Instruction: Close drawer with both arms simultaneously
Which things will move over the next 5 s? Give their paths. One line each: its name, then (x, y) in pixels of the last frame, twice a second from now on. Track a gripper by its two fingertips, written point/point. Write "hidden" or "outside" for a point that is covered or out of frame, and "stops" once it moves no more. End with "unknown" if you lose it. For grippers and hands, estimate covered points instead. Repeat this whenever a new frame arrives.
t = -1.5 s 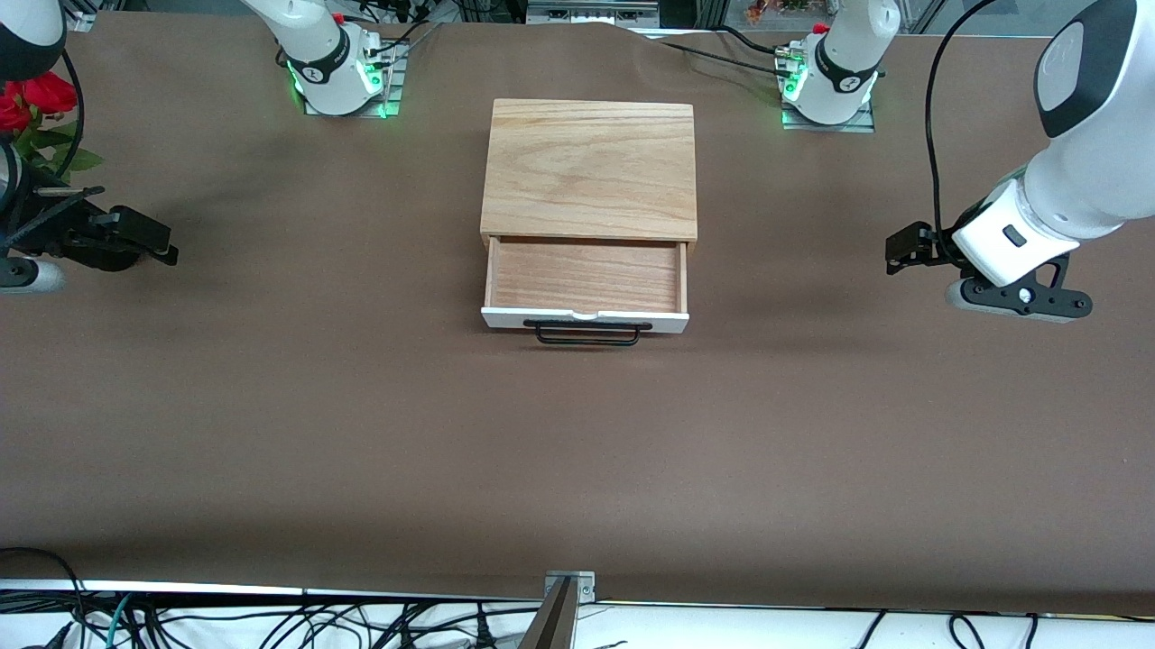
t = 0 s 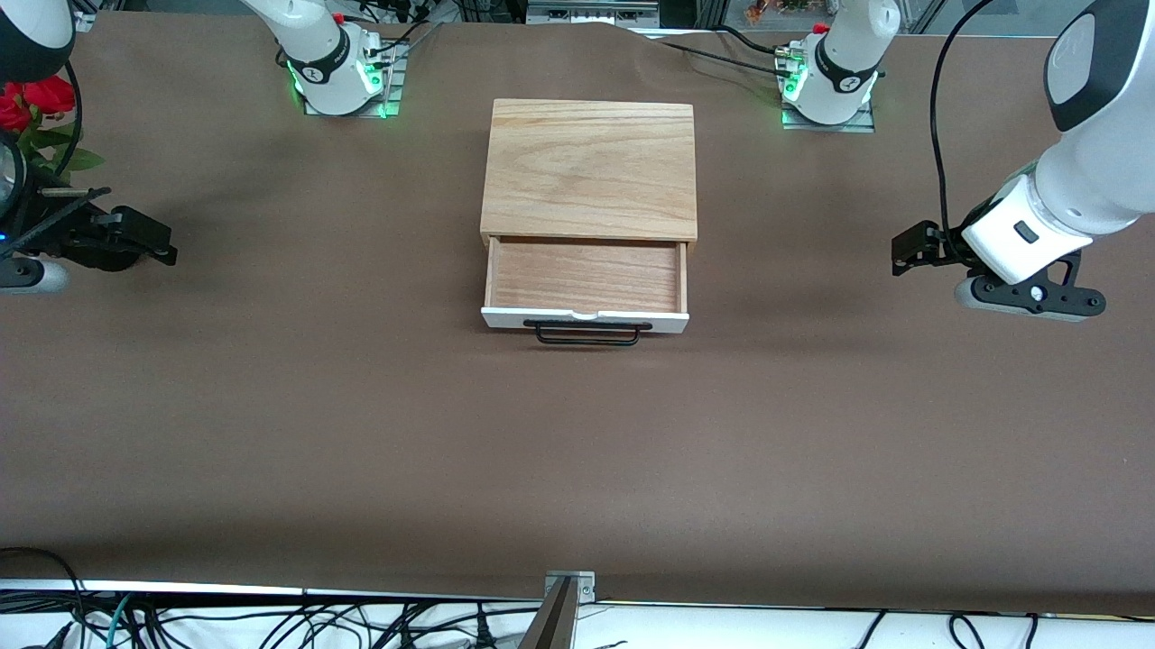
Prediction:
wooden drawer with white front and black handle: (587, 261) (587, 261) (587, 261) (587, 261) (587, 261) (587, 261) (587, 261) (587, 261) (587, 261) (587, 255) (587, 235)
robot's left gripper: (895, 269)/(964, 278) (897, 270)/(966, 279) (899, 270)/(968, 279) (880, 266)/(946, 276) (791, 293)/(849, 309) (692, 340)/(746, 353) (633, 349)/(681, 360) (619, 352)/(666, 358) (604, 337)/(652, 342) (604, 327)/(652, 332) (609, 307)/(657, 312)
robot's right gripper: (100, 262)/(172, 260) (100, 262)/(172, 260) (100, 262)/(172, 260) (109, 268)/(179, 267) (175, 296)/(245, 288) (342, 347)/(402, 328) (446, 367)/(500, 349) (485, 367)/(535, 349) (500, 351)/(549, 334) (500, 335)/(548, 319) (503, 317)/(550, 301)

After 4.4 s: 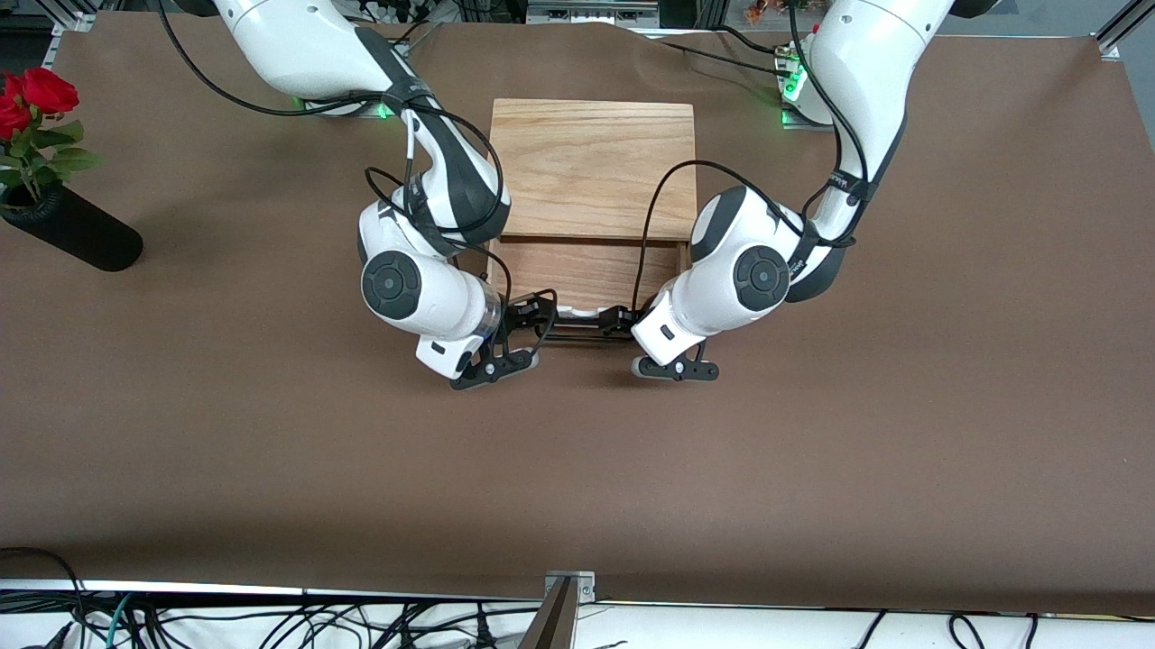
wooden drawer with white front and black handle: (587, 258) (587, 238) (588, 214) (588, 197) stops
robot's left gripper: (605, 329)/(652, 334) (607, 312)/(655, 318) (616, 282)/(665, 289) (621, 270)/(670, 276) (626, 257)/(675, 264) (628, 255)/(676, 262) (639, 250)/(689, 257) (725, 268)/(783, 273) (839, 287)/(908, 285) (924, 253)/(1001, 256) (927, 241)/(1003, 243)
robot's right gripper: (501, 337)/(548, 321) (503, 321)/(549, 305) (505, 301)/(551, 284) (506, 284)/(552, 266) (506, 273)/(552, 256) (505, 265)/(550, 247) (508, 270)/(553, 253) (481, 335)/(531, 319) (357, 376)/(416, 367) (239, 361)/(307, 359) (109, 307)/(180, 312)

